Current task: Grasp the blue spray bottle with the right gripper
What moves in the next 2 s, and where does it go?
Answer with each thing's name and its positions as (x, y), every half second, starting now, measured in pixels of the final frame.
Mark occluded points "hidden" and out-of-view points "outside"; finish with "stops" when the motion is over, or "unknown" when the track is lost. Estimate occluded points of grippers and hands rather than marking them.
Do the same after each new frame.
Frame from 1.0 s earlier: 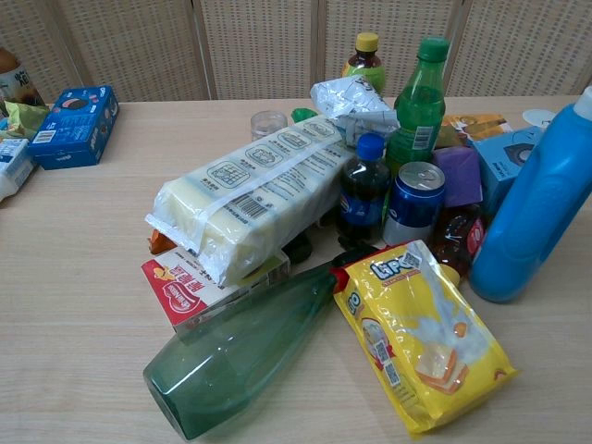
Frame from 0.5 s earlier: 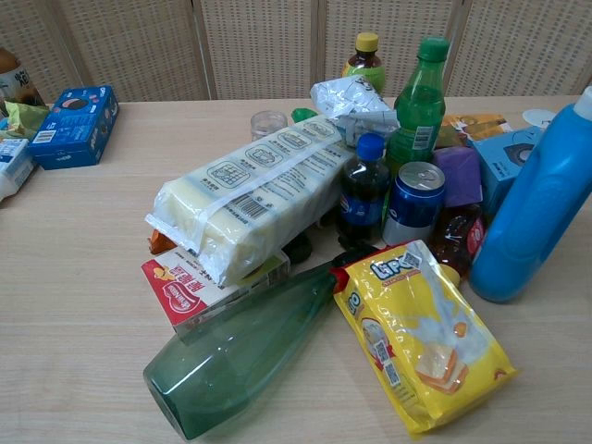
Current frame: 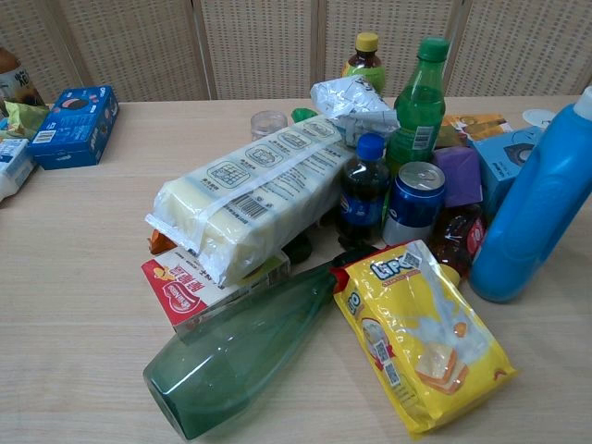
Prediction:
blue spray bottle: (541, 196) (541, 196) (533, 182) (575, 277) (584, 261)
light blue speaker box: (512, 170) (512, 170) (508, 172) (527, 207) (527, 247)

